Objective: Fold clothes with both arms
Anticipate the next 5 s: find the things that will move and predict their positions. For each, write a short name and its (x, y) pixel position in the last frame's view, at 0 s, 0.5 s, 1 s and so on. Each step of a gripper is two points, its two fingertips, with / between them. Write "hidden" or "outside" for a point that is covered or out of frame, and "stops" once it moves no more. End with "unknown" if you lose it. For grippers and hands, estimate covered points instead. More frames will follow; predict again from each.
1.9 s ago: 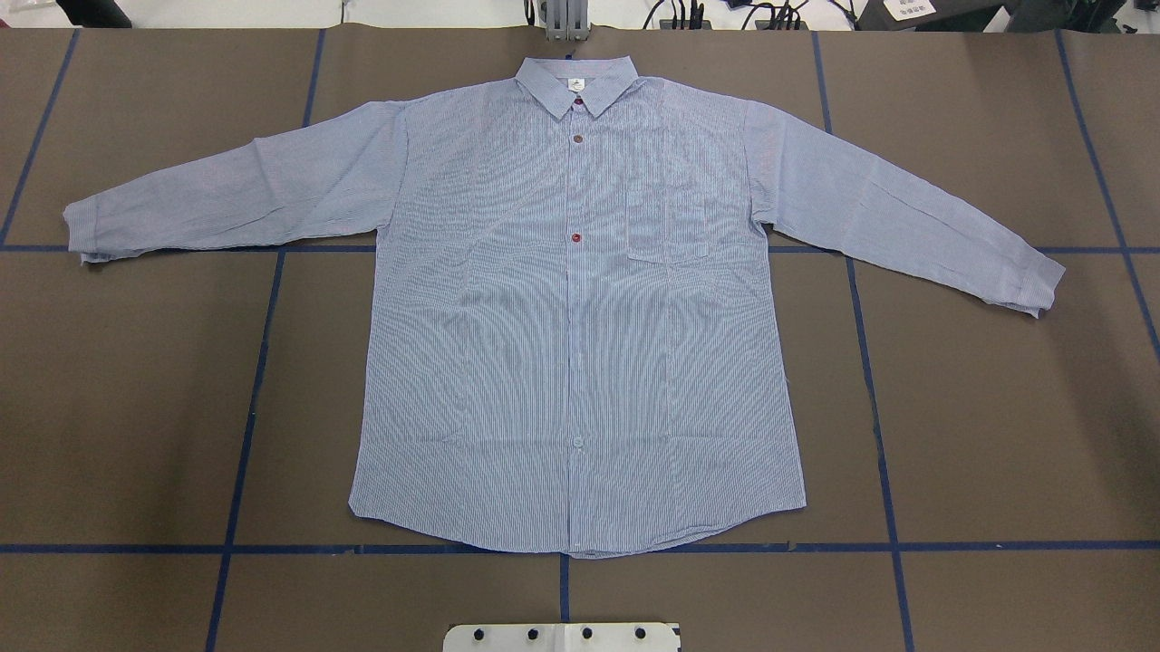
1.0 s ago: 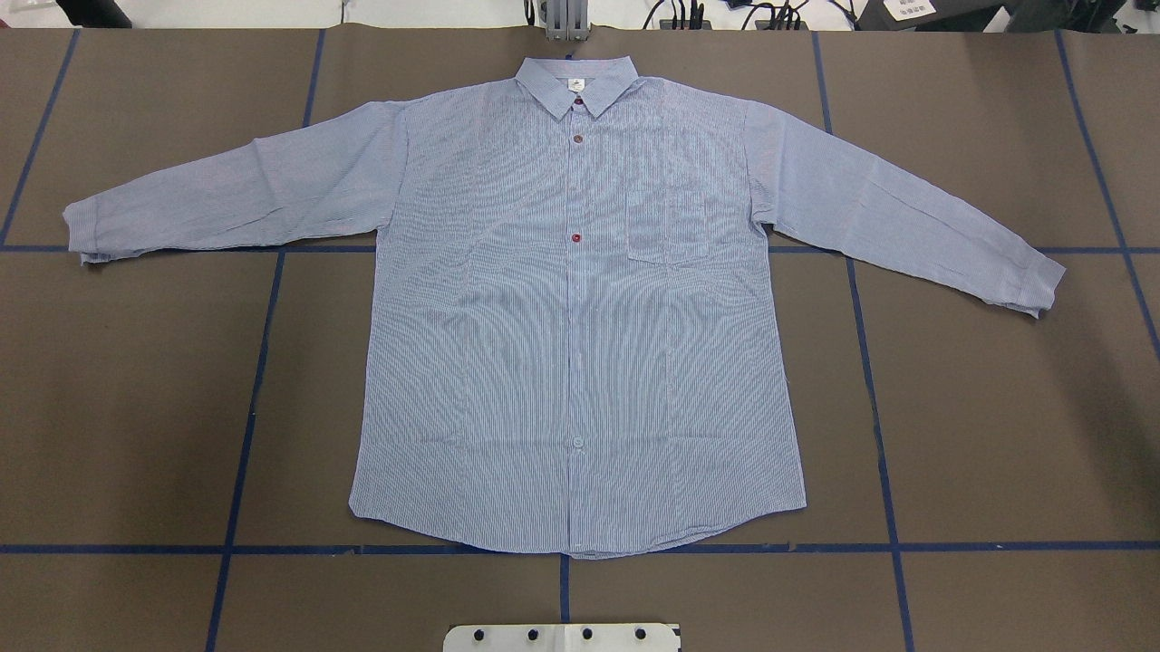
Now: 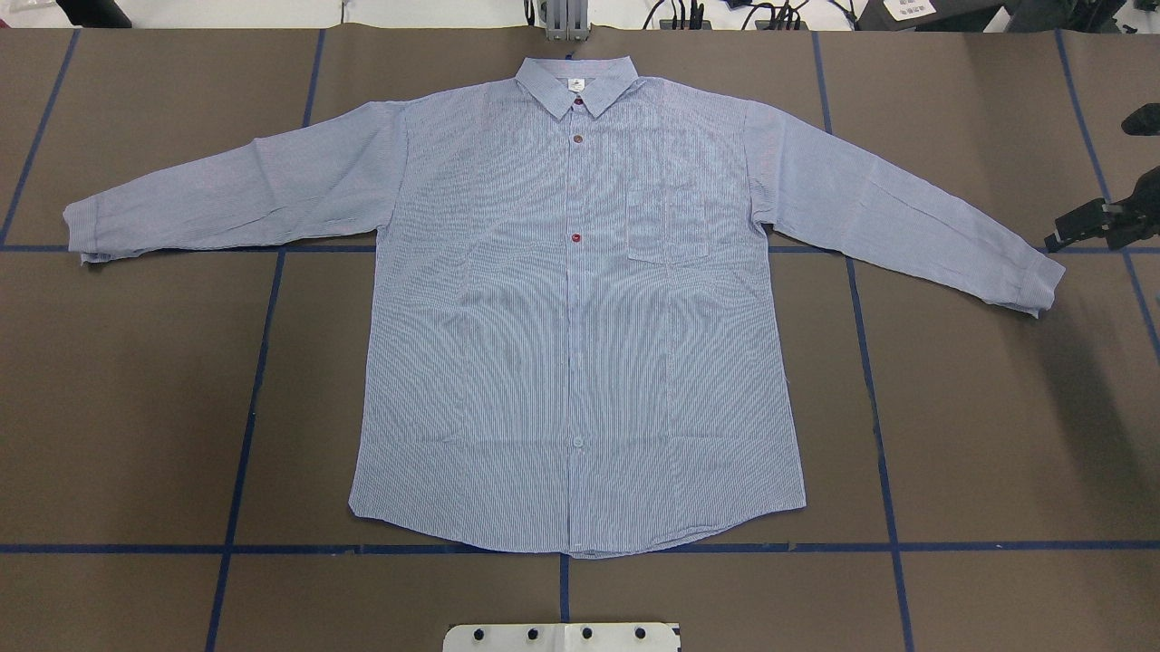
light blue striped shirt: (569, 297) (569, 297) (569, 297) (569, 297) (569, 297) (569, 297) (568, 297) (563, 295) (553, 295) (539, 297) (533, 299)
robot's right gripper: (1051, 245)/(1109, 243) (1023, 271)/(1081, 268) (1022, 290)/(1079, 287) (1026, 295)/(1067, 293) (1027, 295)/(1057, 293) (1036, 293)/(1039, 292) (1027, 271)/(1028, 270) (1006, 191)/(1007, 191) (947, 61)/(948, 61) (783, 14)/(785, 14) (656, 21)/(657, 21)

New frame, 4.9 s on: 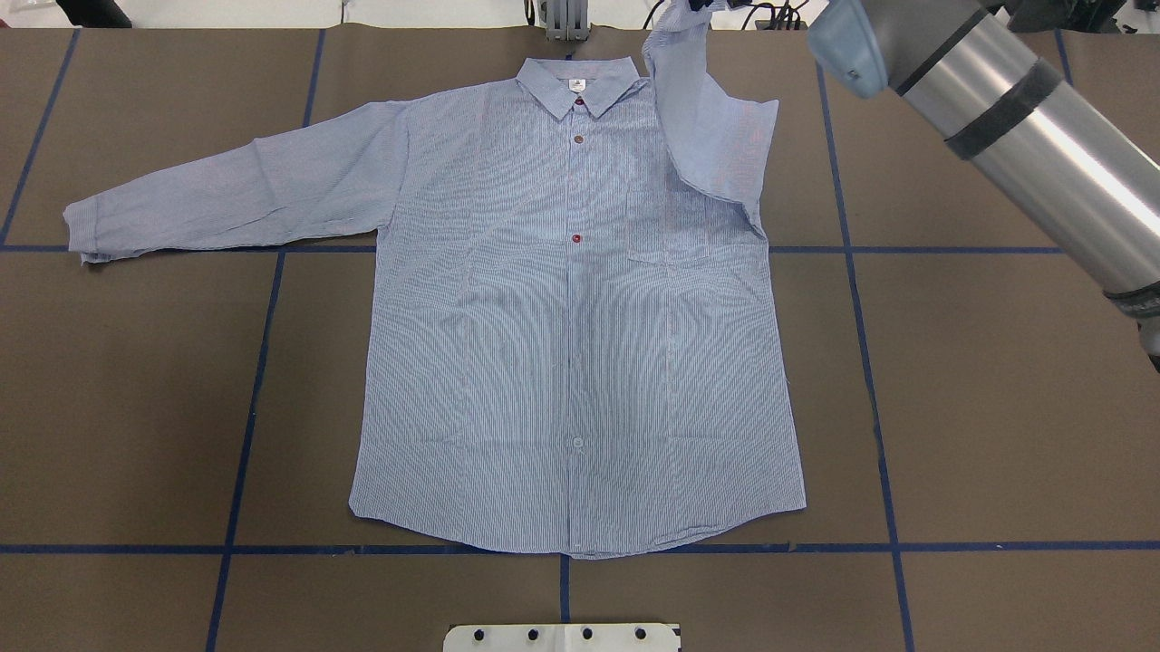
robot's right gripper: (686, 8)/(687, 8) (602, 56)/(603, 56) (542, 114)/(543, 113) (503, 156)/(507, 155) (471, 164)/(512, 145) (487, 161)/(544, 136) (503, 142)/(563, 133) (515, 151)/(573, 154) (518, 158)/(571, 162) (531, 160)/(556, 161) (527, 154)/(536, 154)

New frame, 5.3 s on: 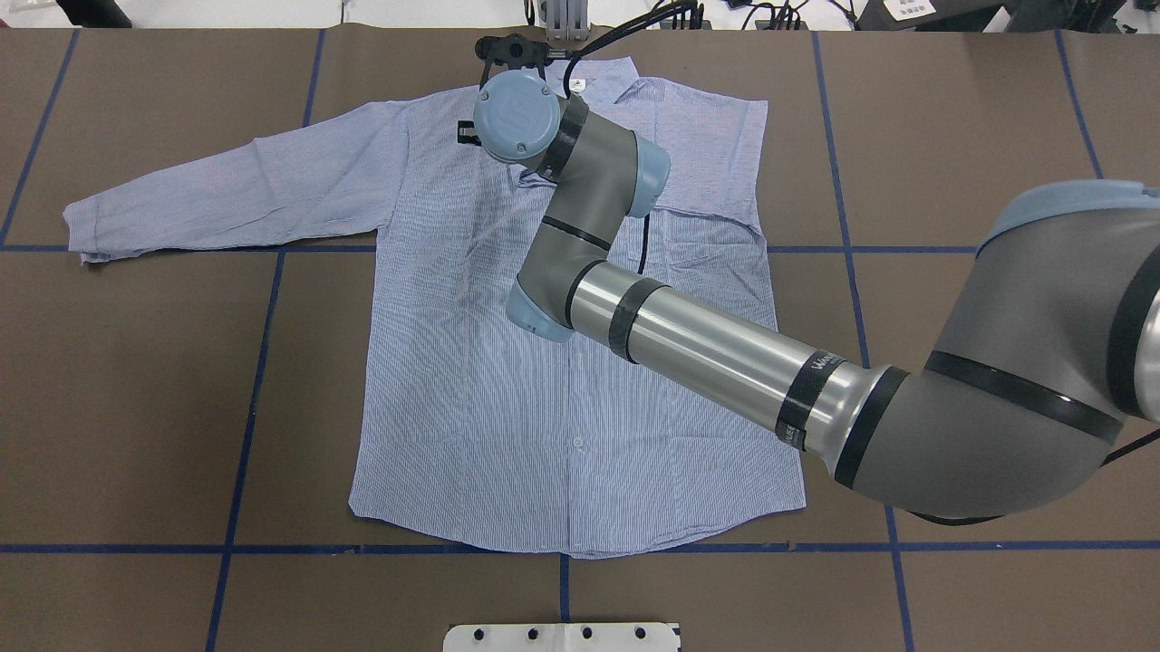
light blue striped shirt: (531, 302) (531, 302) (531, 302) (531, 302) (531, 302) (531, 302) (531, 302) (535, 302) (542, 302) (554, 307) (566, 312)
robot's left gripper: outside outside outside outside/(54, 207) (38, 217)/(91, 209) (54, 225)/(96, 218) (82, 223)/(82, 222) (109, 186)/(110, 186) (160, 83)/(160, 83) (311, 49)/(312, 49) (468, 94)/(468, 93)
robot's right gripper: (505, 142)/(511, 142) (481, 118)/(489, 119) (487, 89)/(541, 98) (540, 93)/(613, 105) (579, 108)/(652, 118) (579, 108)/(653, 117) (580, 107)/(654, 116) (632, 137)/(705, 143) (743, 206)/(819, 202) (864, 248)/(942, 233) (935, 246)/(1013, 228)

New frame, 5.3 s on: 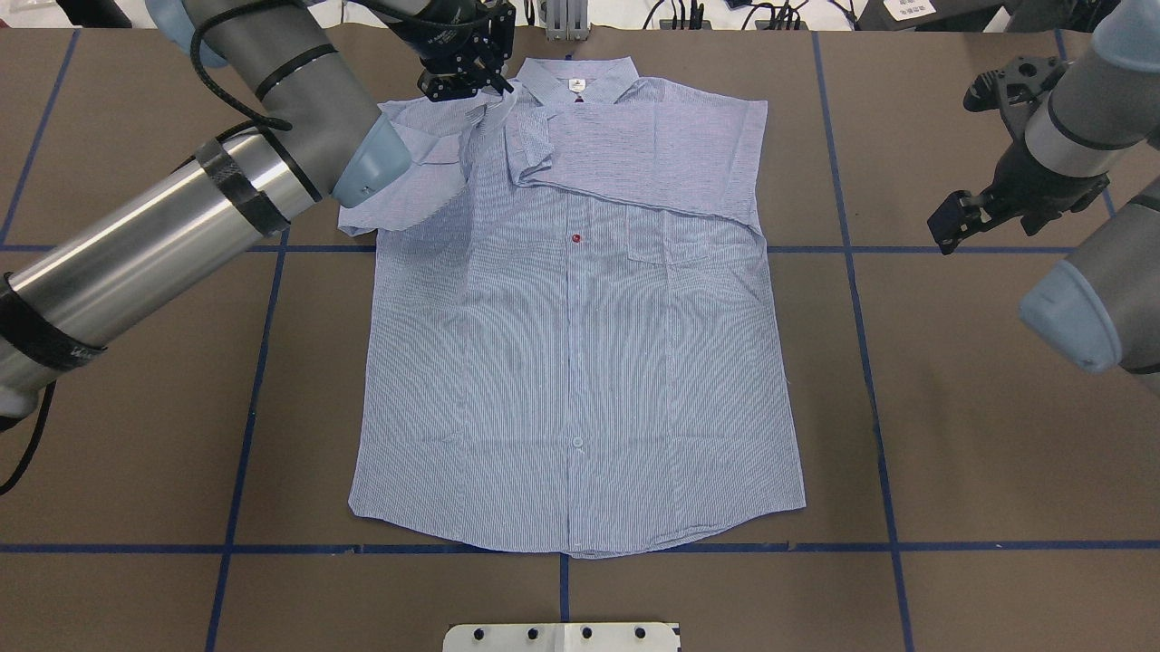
robot's left gripper: (505, 91)/(506, 91) (548, 65)/(548, 65) (584, 72)/(585, 71) (603, 110)/(604, 109) (650, 195)/(651, 194) (688, 213)/(690, 210) (686, 227)/(721, 188) (624, 167)/(671, 117) (509, 79)/(556, 39) (441, 53)/(486, 19) (399, 67)/(442, 41)
robot's right gripper: (944, 247)/(1022, 229) (946, 248)/(1023, 230) (947, 249)/(1024, 231) (947, 249)/(1025, 232) (946, 251)/(1023, 234) (944, 249)/(1021, 232) (939, 244)/(1015, 228) (920, 234)/(995, 218) (895, 220)/(968, 207) (885, 218)/(960, 210) (882, 221)/(957, 212)

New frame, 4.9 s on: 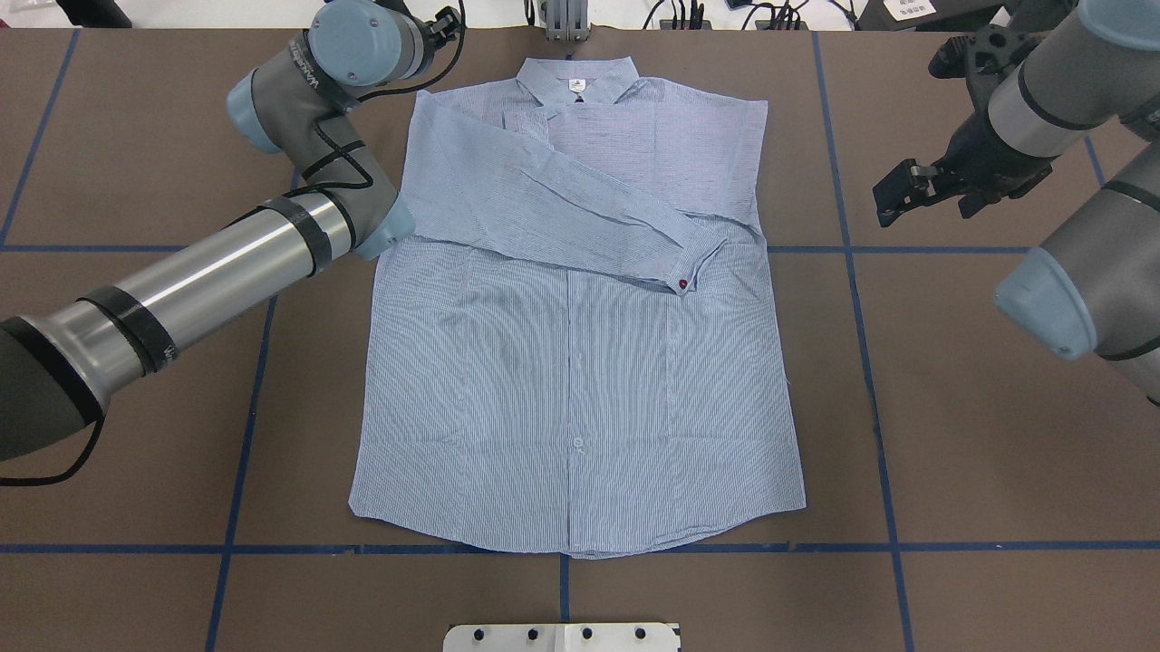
robot's left gripper: (408, 65)/(451, 36) (395, 80)/(437, 65) (405, 99)/(445, 89) (410, 100)/(434, 94) (405, 89)/(405, 89) (380, 88)/(381, 88) (371, 82)/(383, 79) (337, 79)/(391, 63) (304, 124)/(369, 112) (268, 222)/(334, 213) (280, 270)/(345, 260)
robot's right gripper: (883, 220)/(958, 211) (881, 223)/(956, 214) (881, 224)/(956, 215) (881, 224)/(956, 215) (883, 225)/(958, 216) (884, 225)/(959, 217) (886, 227)/(961, 219) (854, 267)/(929, 262) (796, 355)/(866, 352) (775, 424)/(843, 420) (760, 458)/(826, 451)

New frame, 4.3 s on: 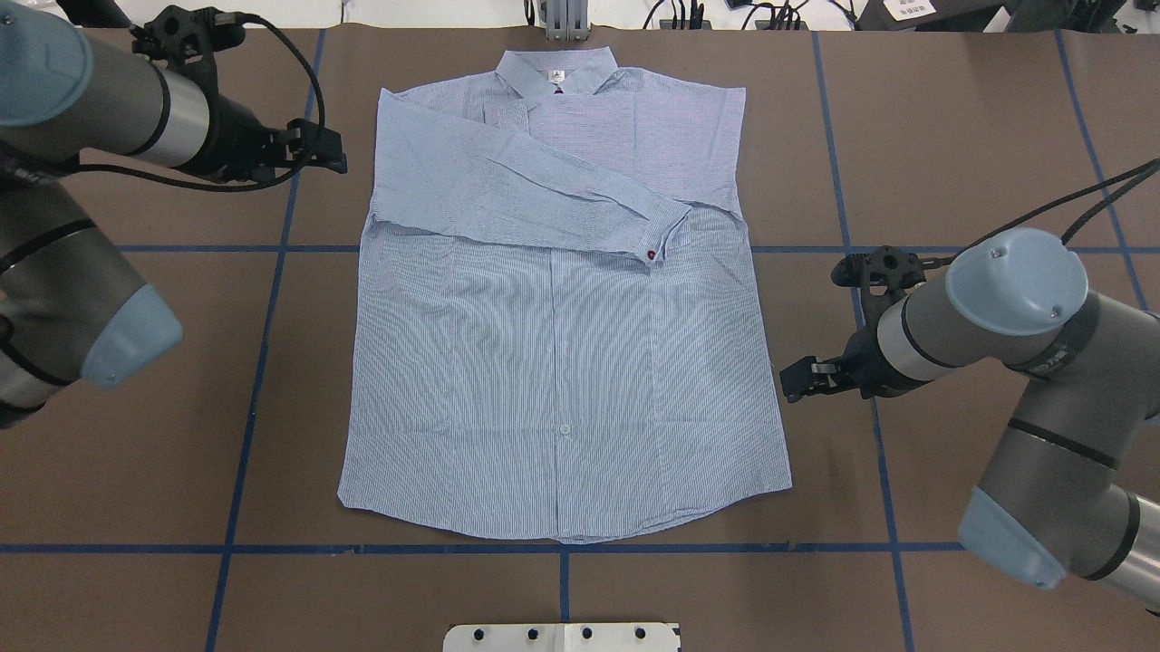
robot's left gripper: (275, 182)/(342, 172) (277, 262)/(342, 253) (282, 273)/(346, 262) (282, 271)/(345, 261) (282, 269)/(344, 259) (282, 270)/(344, 260) (282, 270)/(344, 259) (284, 269)/(345, 259) (284, 269)/(345, 258) (283, 269)/(344, 259) (314, 321)/(375, 307)
robot's right gripper: (789, 397)/(857, 393) (763, 450)/(830, 445) (759, 467)/(819, 461) (762, 482)/(804, 477) (768, 484)/(795, 481) (779, 483)/(788, 482) (775, 485)/(801, 482) (775, 487)/(806, 484) (782, 487)/(798, 485) (787, 485)/(789, 484) (779, 477)/(781, 476)

